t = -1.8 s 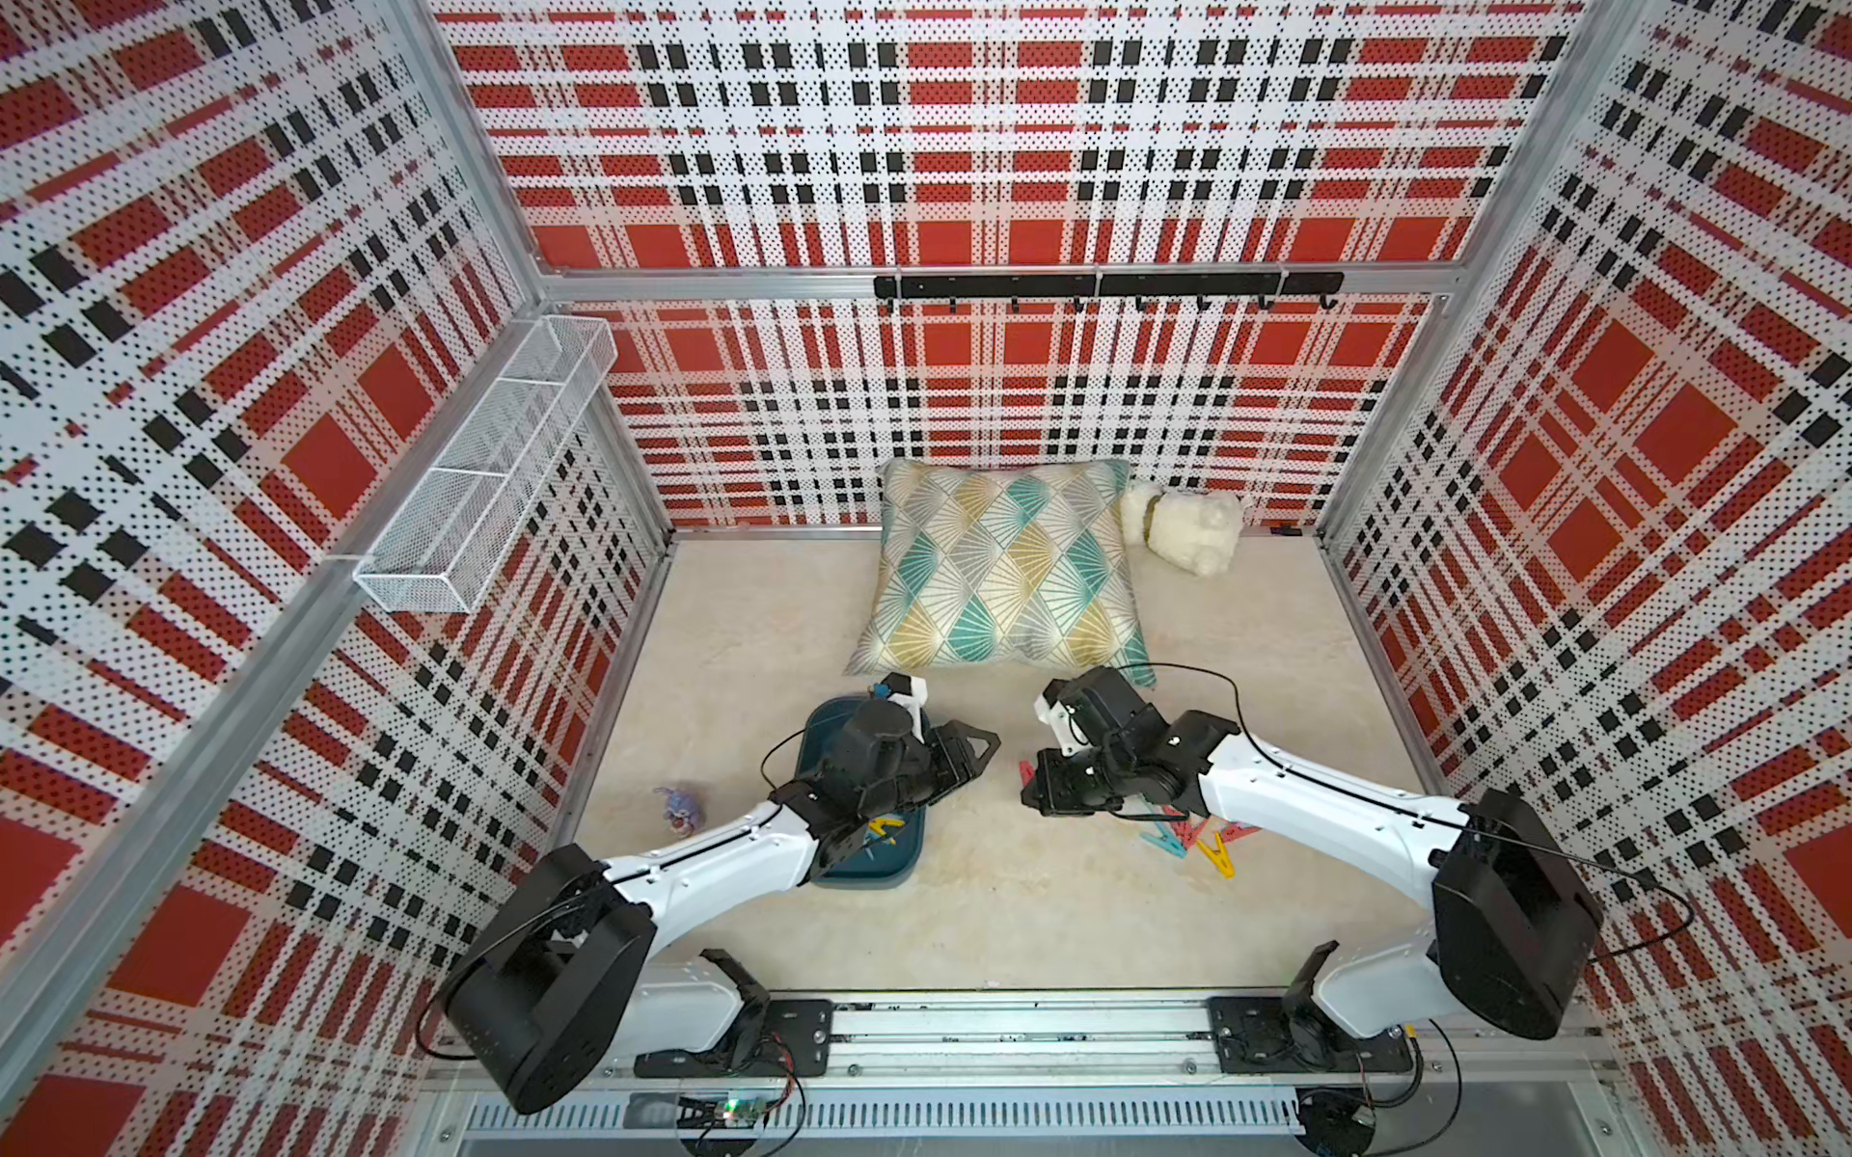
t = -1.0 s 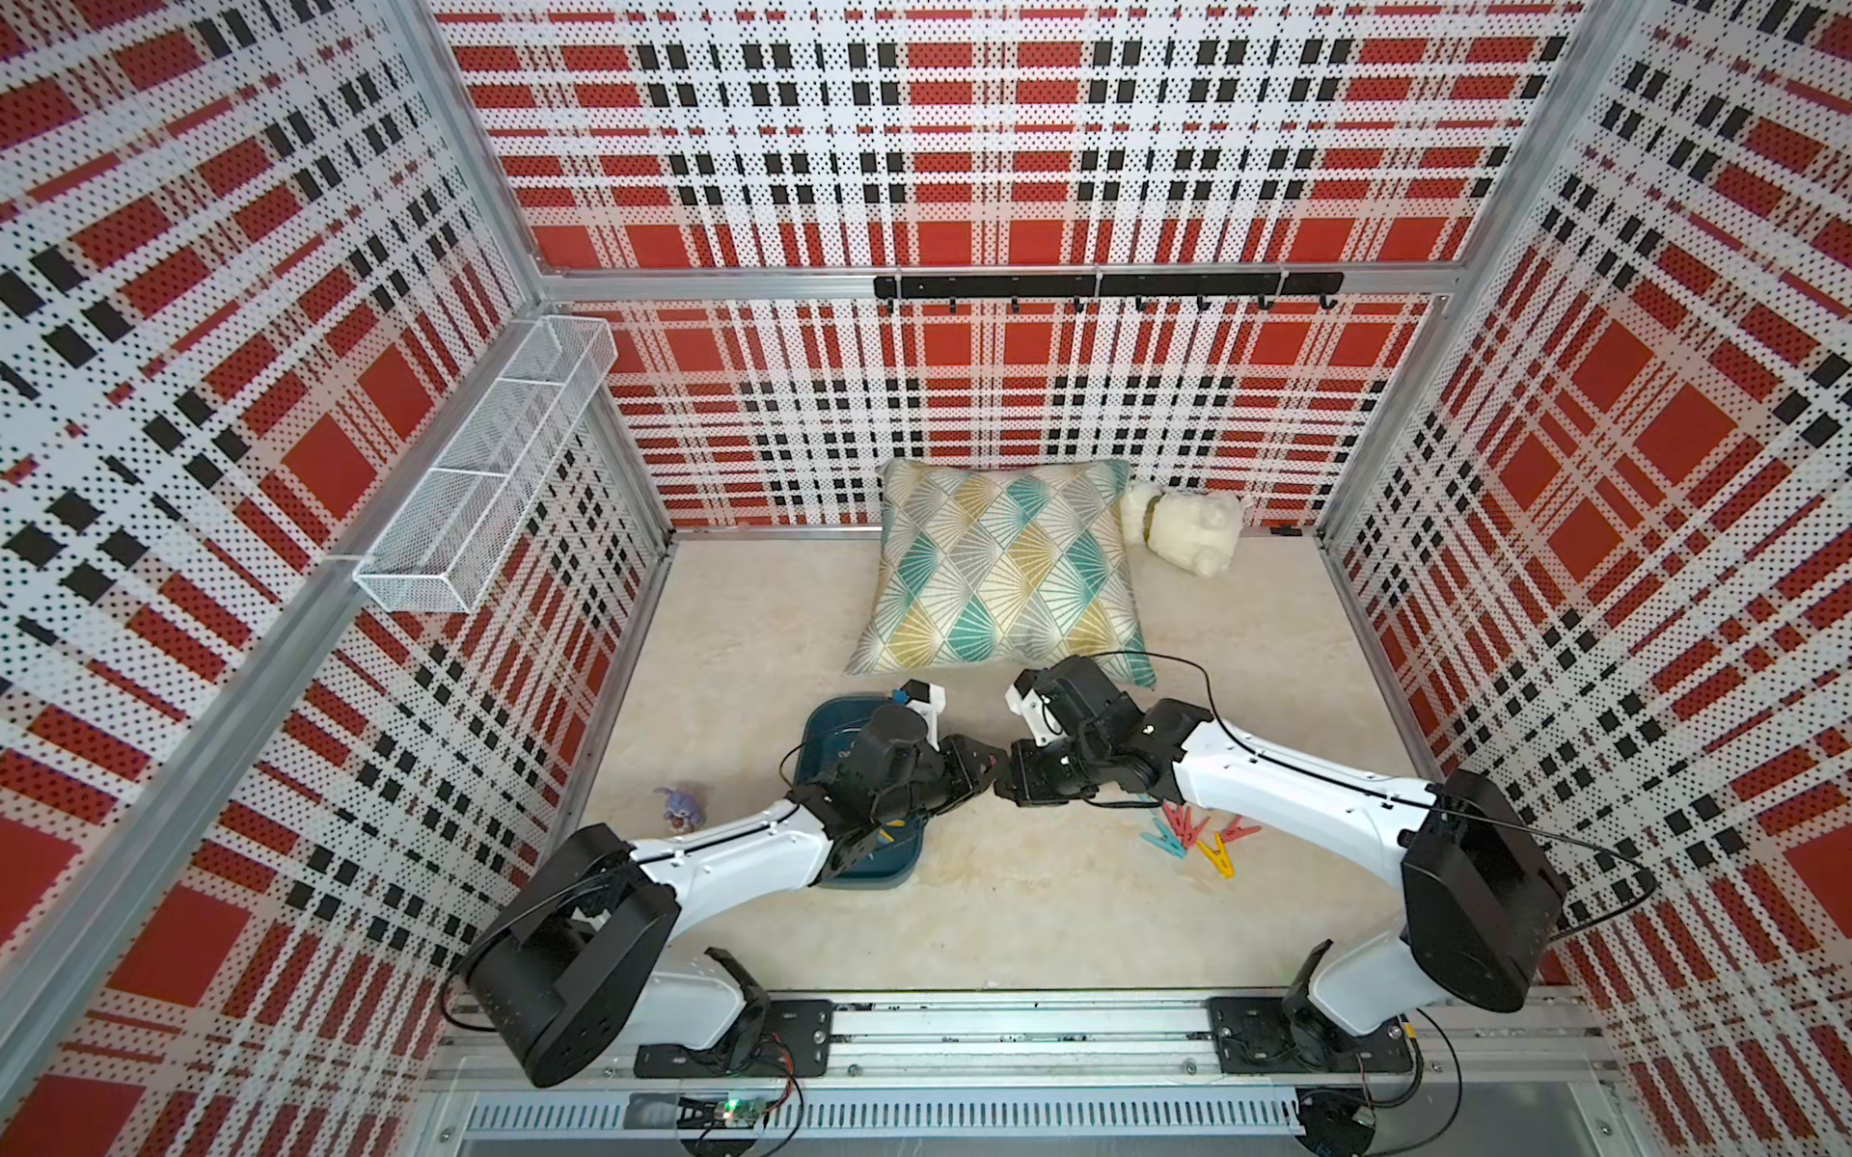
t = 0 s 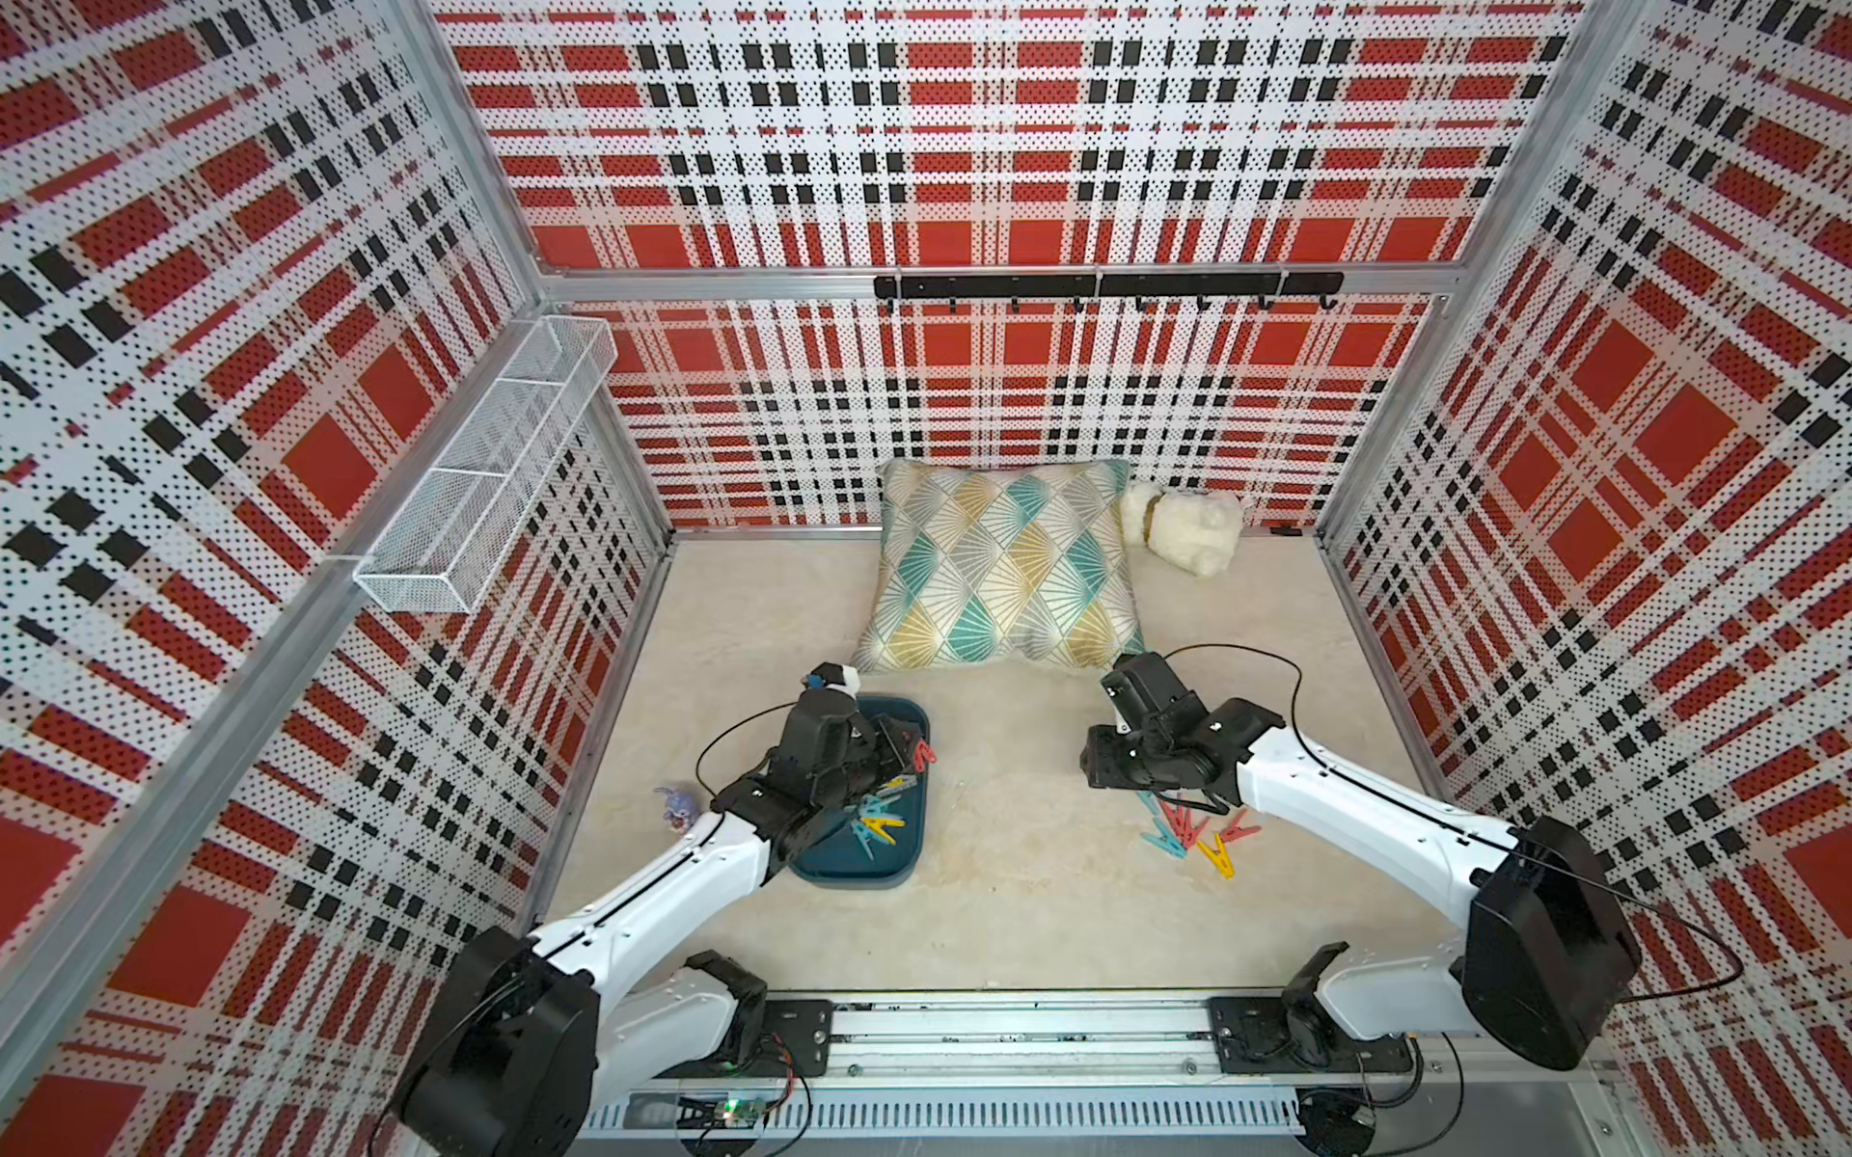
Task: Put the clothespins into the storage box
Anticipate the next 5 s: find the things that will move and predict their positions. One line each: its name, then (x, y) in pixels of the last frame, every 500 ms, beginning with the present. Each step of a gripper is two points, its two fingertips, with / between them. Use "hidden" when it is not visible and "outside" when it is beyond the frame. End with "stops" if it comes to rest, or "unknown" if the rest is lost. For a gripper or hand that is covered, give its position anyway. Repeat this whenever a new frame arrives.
teal clothespin: (1163, 842) (1163, 842) (1163, 842) (1162, 845) (1149, 852) (1106, 815) (1049, 782) (992, 749) (978, 746) (978, 746) (882, 737)
robot's left gripper: (910, 738)/(918, 733) (850, 757)/(876, 745) (848, 760)/(881, 743) (857, 755)/(888, 739) (861, 753)/(892, 737) (918, 766)/(951, 753) (956, 769)/(988, 759) (965, 778)/(997, 768) (984, 771)/(994, 767) (979, 766)/(987, 763) (878, 745)/(886, 739)
robot's right gripper: (1080, 762)/(1113, 764) (1120, 815)/(1152, 815) (1127, 834)/(1155, 831) (1136, 835)/(1155, 834) (1144, 833)/(1148, 833) (1096, 780)/(1099, 781) (1026, 729)/(1030, 729) (978, 728)/(981, 729) (967, 728)/(970, 729) (971, 719)/(994, 721) (1057, 733)/(1085, 734)

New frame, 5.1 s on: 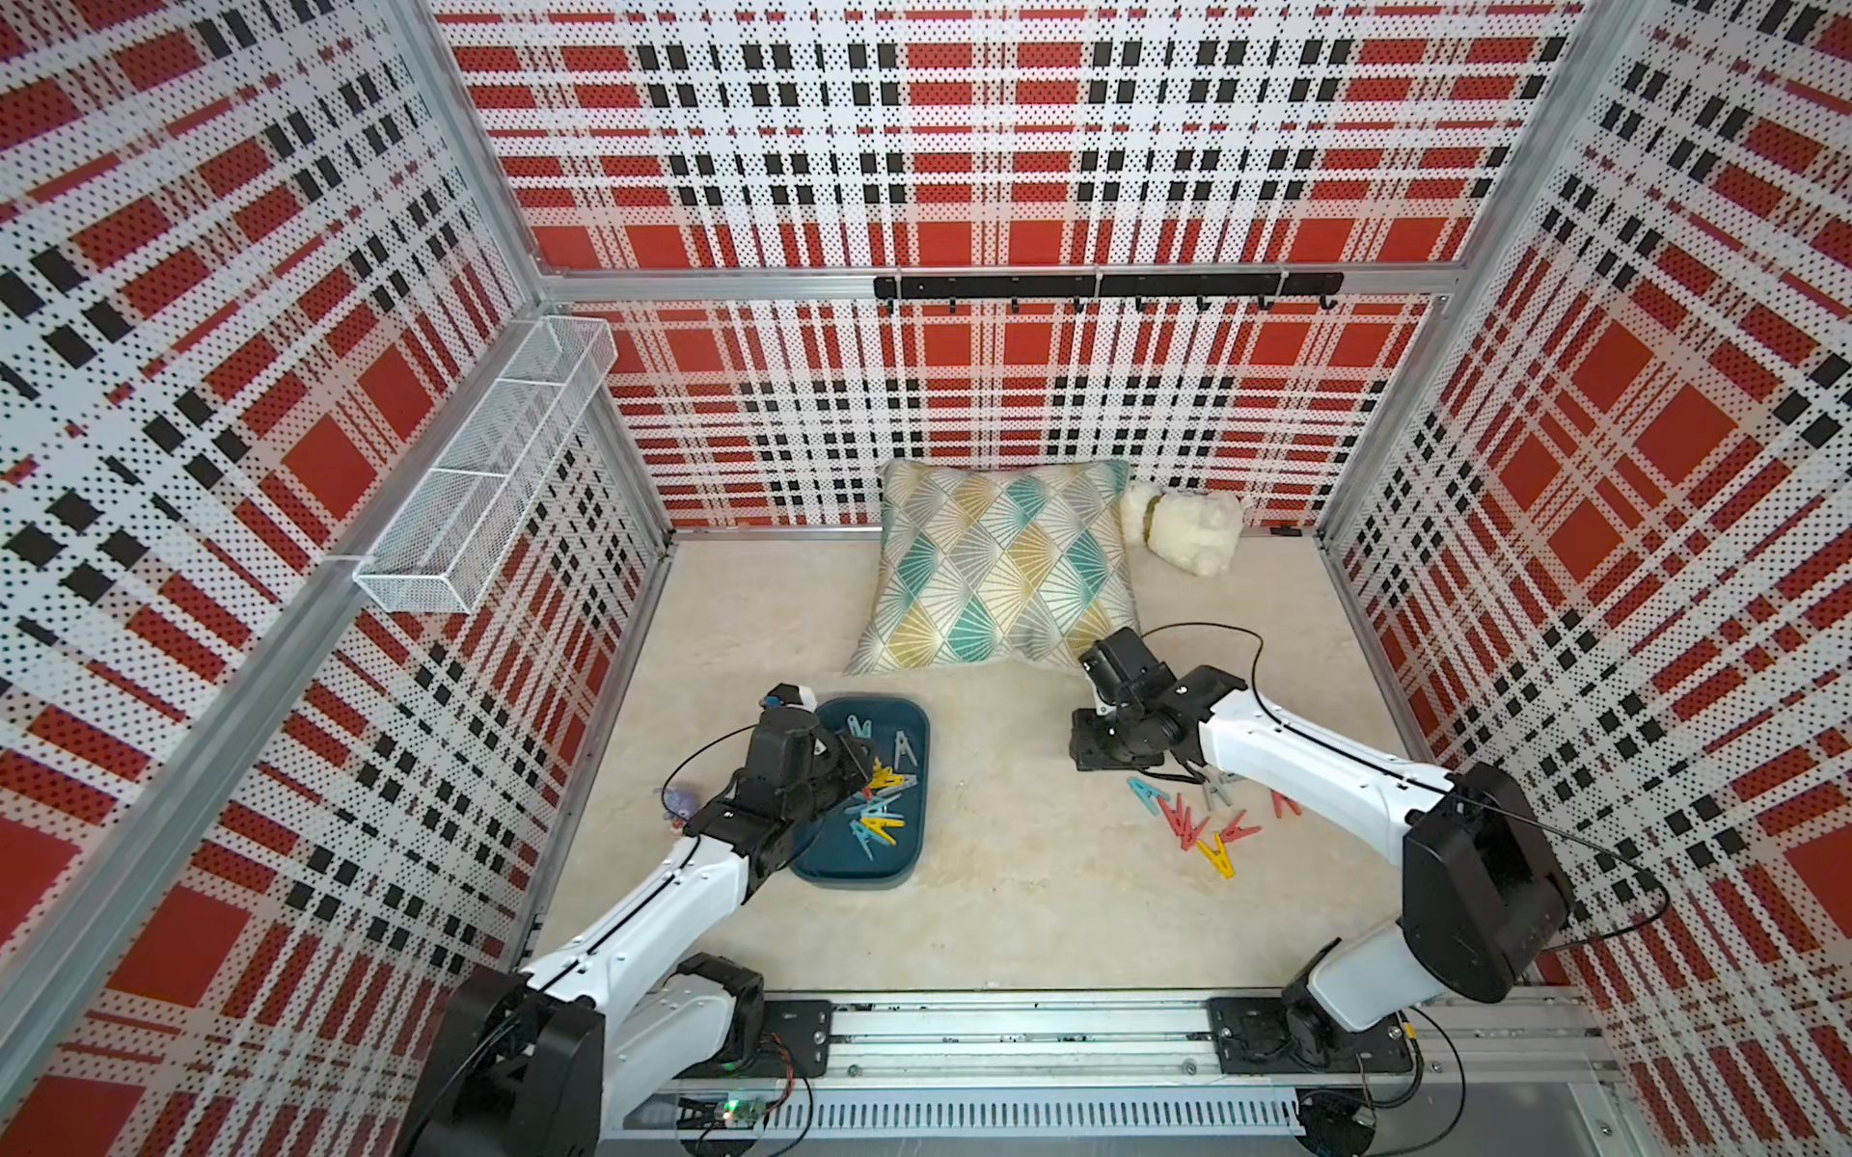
teal clothespin: (1146, 793) hidden hidden hidden hidden hidden hidden hidden hidden hidden (978, 764)
robot's left gripper: (867, 752)/(876, 746) (840, 780)/(876, 760) (850, 772)/(885, 754) (856, 764)/(890, 747) (865, 762)/(899, 745) (889, 754)/(924, 736) (928, 750)/(959, 732) (957, 755)/(986, 735) (973, 754)/(992, 741) (980, 749)/(988, 744) (968, 747)/(976, 741)
robot's right gripper: (1071, 749)/(1100, 748) (1125, 783)/(1154, 783) (1132, 795)/(1155, 794) (1134, 798)/(1153, 797) (1138, 796)/(1143, 796) (1099, 758)/(1104, 758) (1040, 753)/(1045, 753) (998, 769)/(1003, 769) (980, 772)/(985, 772) (979, 773)/(984, 773) (992, 755)/(1018, 753)

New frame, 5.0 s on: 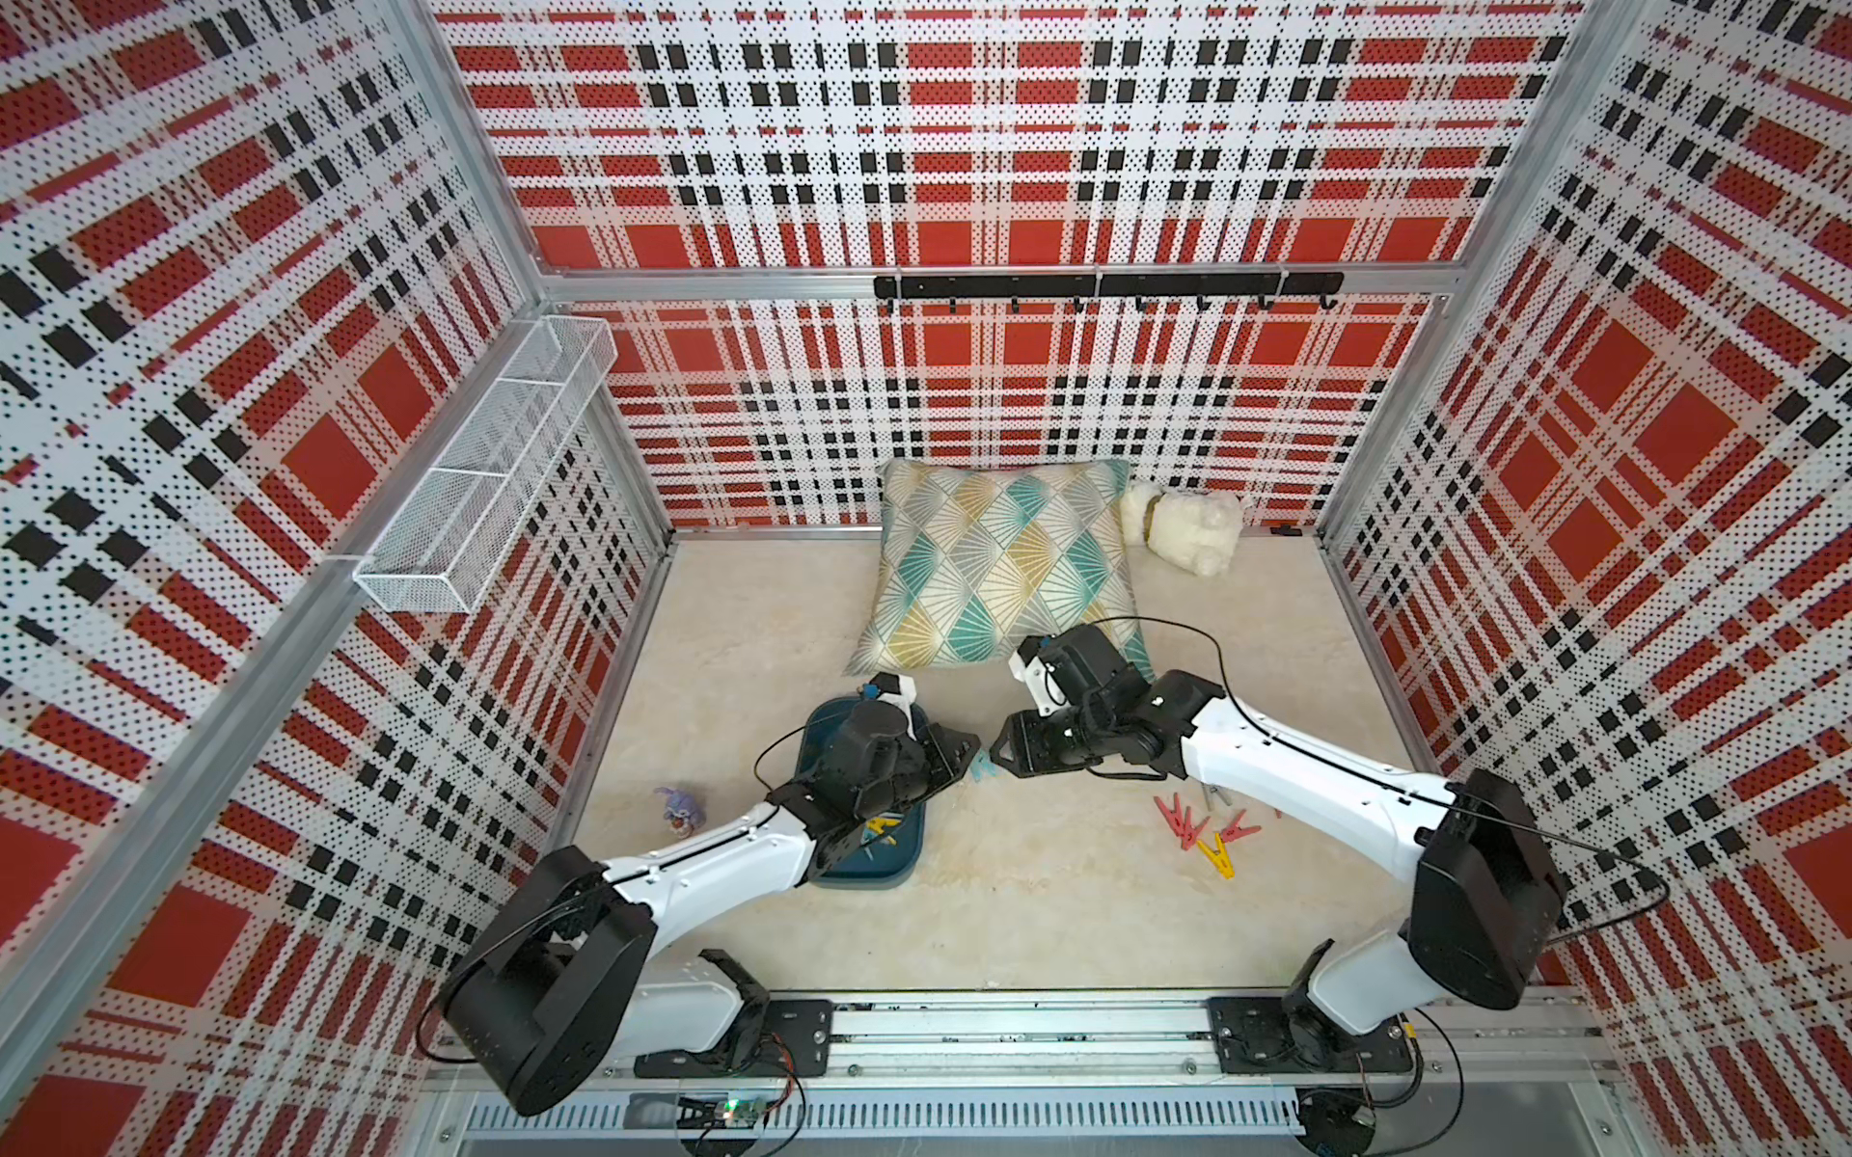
teal clothespin: (978, 764) (885, 758) (877, 795) (877, 795) (877, 795) hidden hidden hidden hidden hidden hidden
red clothespin: (1172, 813) (1172, 813) (1172, 813) (1172, 813) (1167, 820) (1129, 793) (1053, 746) (1010, 746) (992, 740) (974, 734) hidden
robot's left gripper: (968, 747)/(976, 741) (878, 739)/(887, 733) (837, 770)/(871, 751) (843, 770)/(878, 751) (855, 770)/(889, 752) (907, 757)/(939, 739) (962, 772)/(992, 757) (981, 769)/(1010, 756) (994, 768)/(1006, 762) (994, 763)/(1001, 760) (912, 736)/(920, 731)
robot's right gripper: (992, 756)/(1018, 753) (1106, 750)/(1136, 753) (1146, 781)/(1174, 783) (1148, 800)/(1168, 800) (1155, 800)/(1159, 800) (1118, 772)/(1123, 773) (1043, 725)/(1047, 726) (994, 728)/(998, 729) (978, 732)/(982, 733) (982, 720)/(1004, 724) (1079, 712)/(1105, 717)

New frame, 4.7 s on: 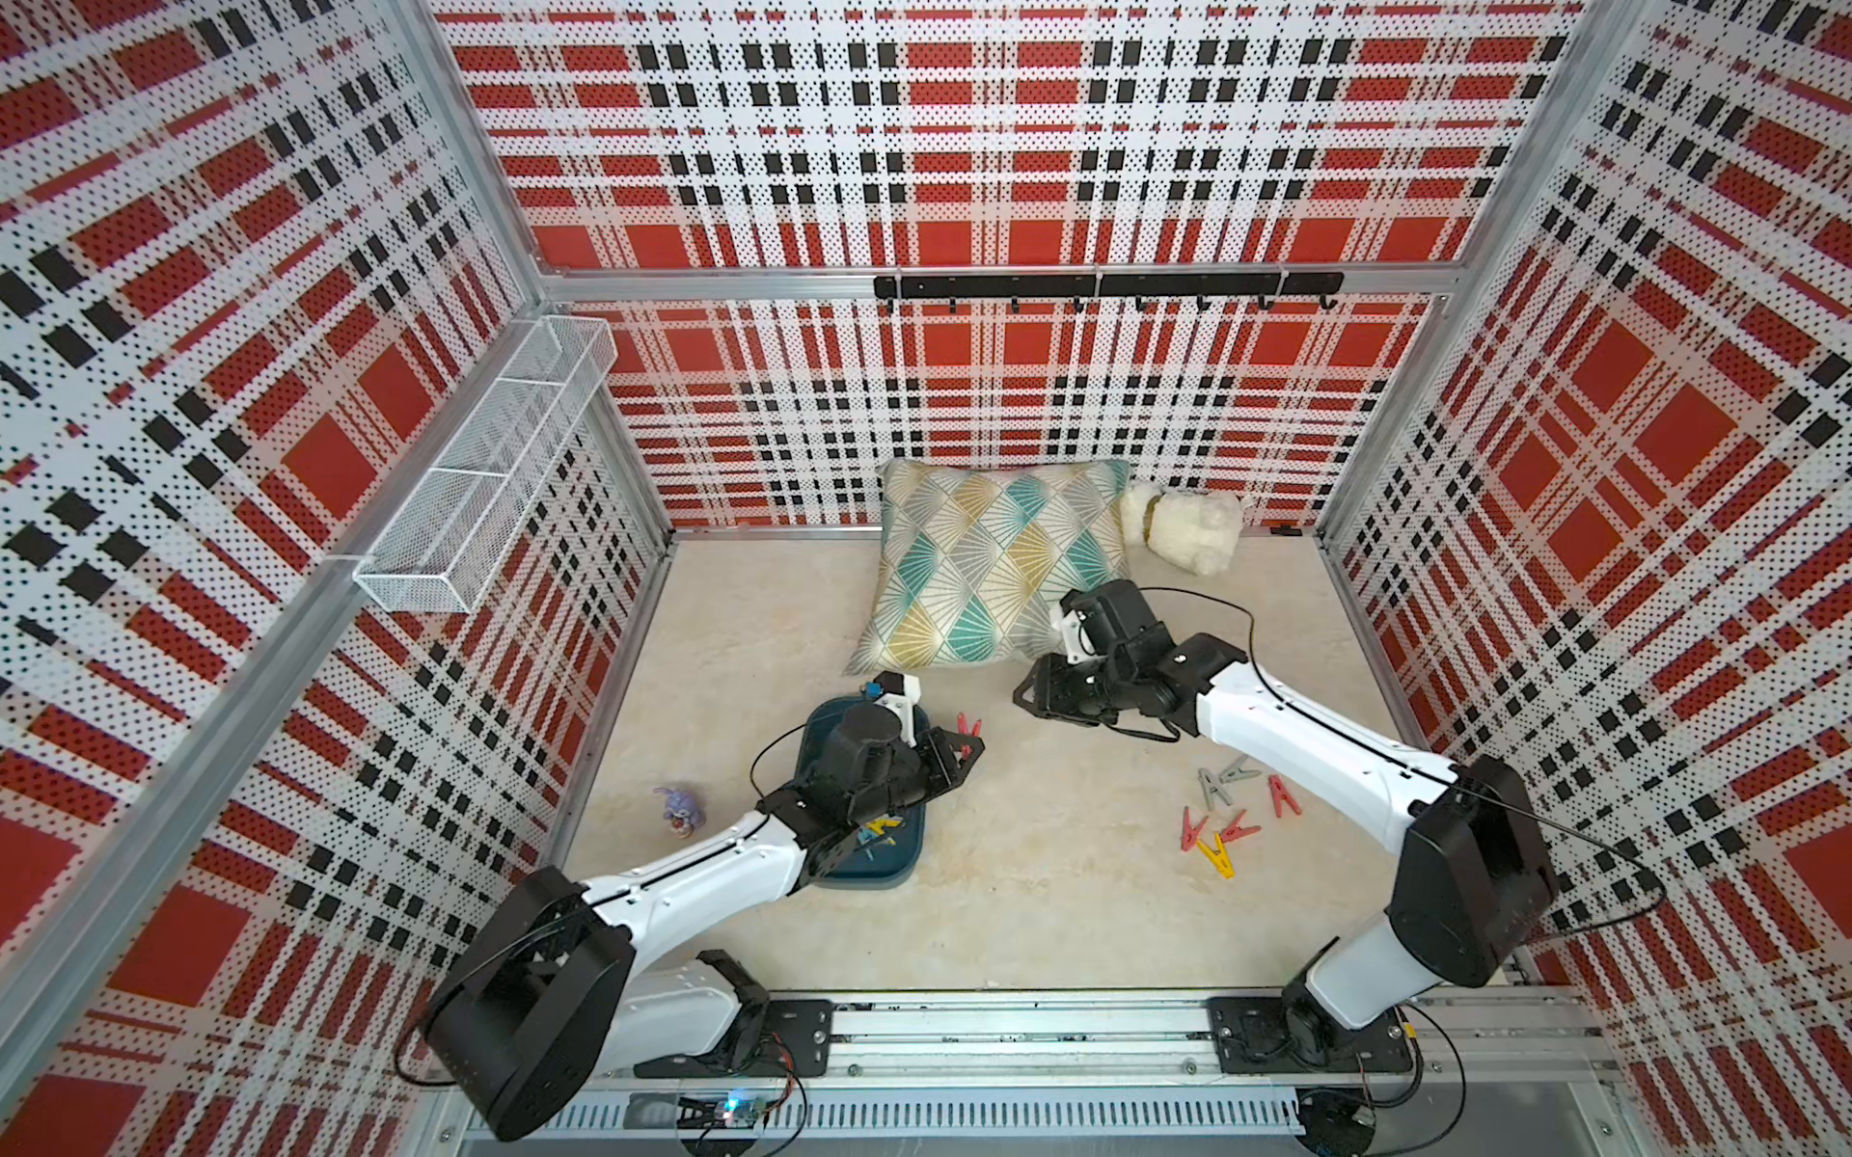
red clothespin: (967, 732) hidden hidden hidden hidden hidden hidden hidden (857, 752) (857, 752) hidden
red clothespin: (1189, 830) (1189, 830) (1189, 830) (1189, 830) (1184, 828) (1148, 799) (1091, 760) (1056, 751) (1027, 750) (1010, 748) (971, 745)
robot's left gripper: (974, 750)/(981, 746) (876, 741)/(885, 736) (841, 772)/(877, 753) (850, 772)/(886, 754) (871, 763)/(907, 747) (920, 753)/(956, 738) (972, 767)/(1004, 755) (1004, 773)/(1037, 762) (1013, 770)/(1030, 764) (1014, 768)/(1023, 765) (974, 759)/(983, 755)
robot's right gripper: (1014, 697)/(1038, 702) (1115, 739)/(1141, 744) (1171, 798)/(1195, 803) (1174, 805)/(1194, 809) (1178, 803)/(1183, 804) (1144, 772)/(1148, 773) (1086, 732)/(1090, 734) (1028, 718)/(1031, 719) (1004, 731)/(1007, 733) (1000, 725)/(1015, 730) (1054, 688)/(1083, 695)

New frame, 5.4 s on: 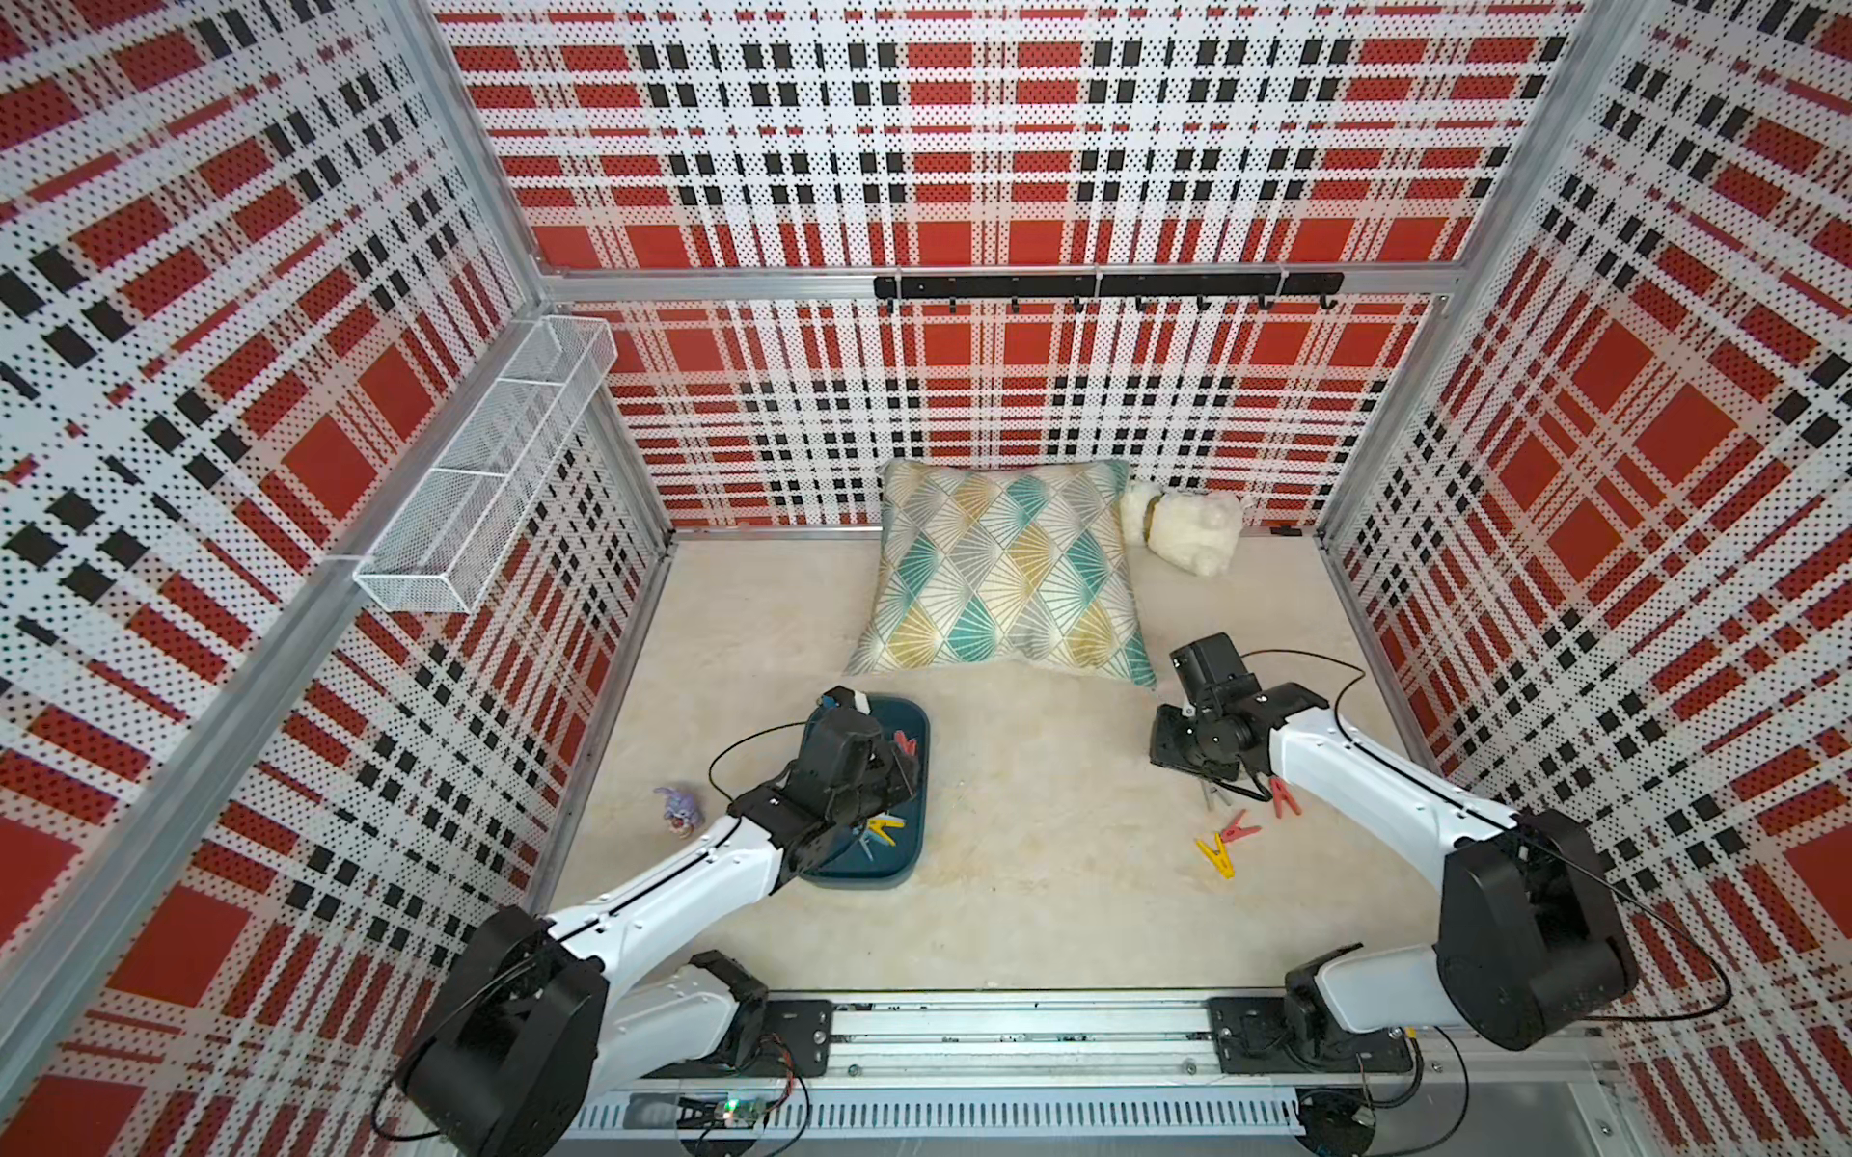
grey clothespin: (1213, 793) (1213, 793) hidden hidden hidden (1108, 784) (1053, 786) (1004, 784) (993, 784) (969, 772) (903, 793)
robot's left gripper: (906, 768)/(916, 764) (863, 787)/(897, 775) (870, 778)/(908, 765) (877, 776)/(914, 763) (903, 758)/(939, 745) (946, 751)/(977, 735) (972, 755)/(1001, 738) (984, 758)/(1009, 743) (995, 752)/(1001, 748) (973, 753)/(980, 749) (893, 755)/(902, 750)
robot's right gripper: (1150, 746)/(1177, 754) (1194, 783)/(1218, 790) (1198, 791)/(1219, 795) (1203, 794)/(1213, 797) (1184, 792)/(1189, 793) (1107, 768)/(1111, 770) (1035, 772)/(1039, 772) (995, 780)/(999, 780) (988, 783)/(997, 783) (1033, 740)/(1056, 741) (1180, 736)/(1204, 746)

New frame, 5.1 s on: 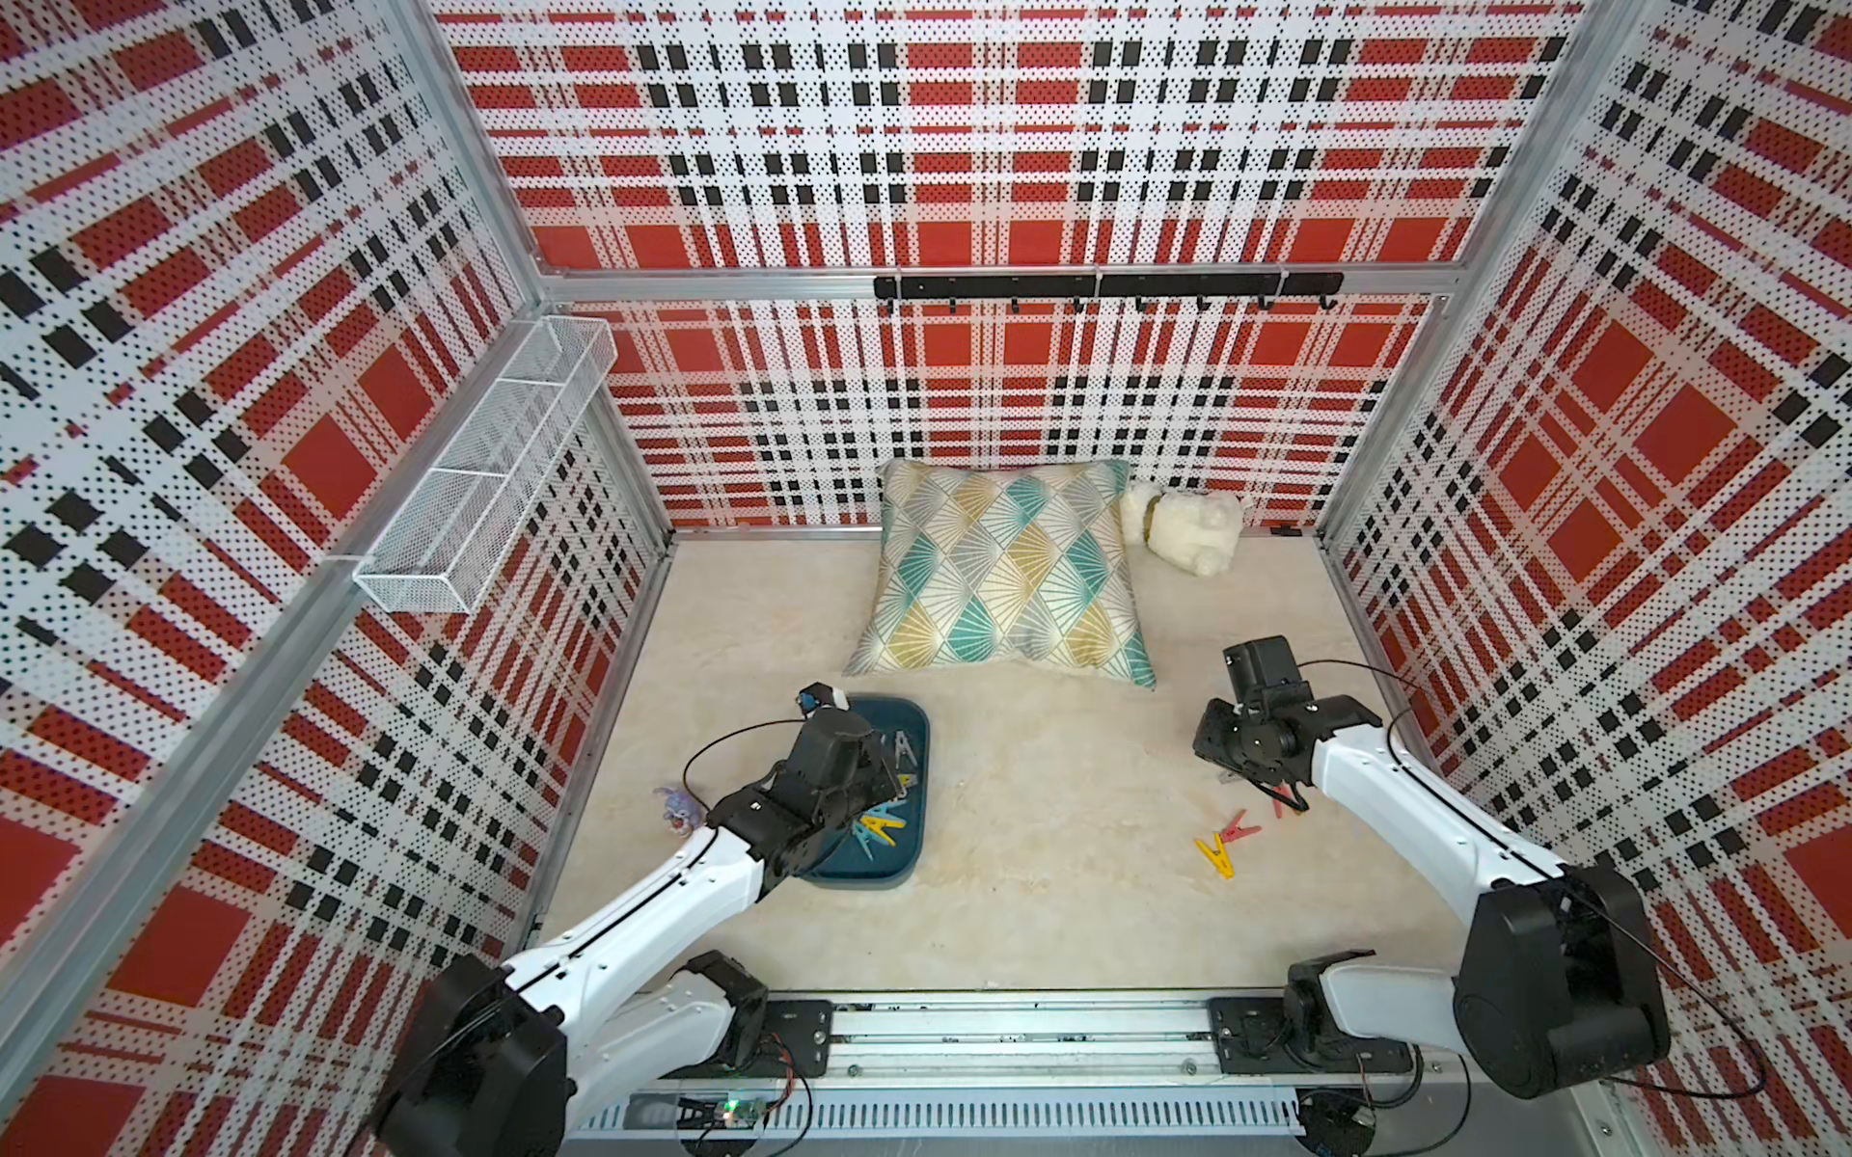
grey clothespin: (1238, 772) (1238, 772) (1238, 772) (1237, 771) (1233, 767) (1205, 748) (1155, 729) (1080, 728) (1037, 729) (1026, 727) (1022, 726)
robot's left gripper: (882, 762)/(891, 758) (847, 785)/(887, 768) (852, 784)/(889, 768) (858, 786)/(894, 771) (862, 785)/(899, 770) (902, 744)/(939, 731) (958, 742)/(994, 731) (998, 747)/(1033, 738) (1012, 753)/(1042, 746) (1021, 750)/(1032, 746) (1016, 749)/(1025, 745)
robot's right gripper: (1202, 739)/(1227, 751) (1243, 737)/(1265, 749) (1238, 743)/(1255, 752) (1236, 747)/(1249, 755) (1236, 752)/(1240, 755) (1219, 728)/(1223, 731) (1152, 702)/(1155, 705) (1071, 708)/(1074, 710) (1024, 709)/(1027, 711) (1012, 716)/(1016, 718) (1014, 699)/(1030, 706)

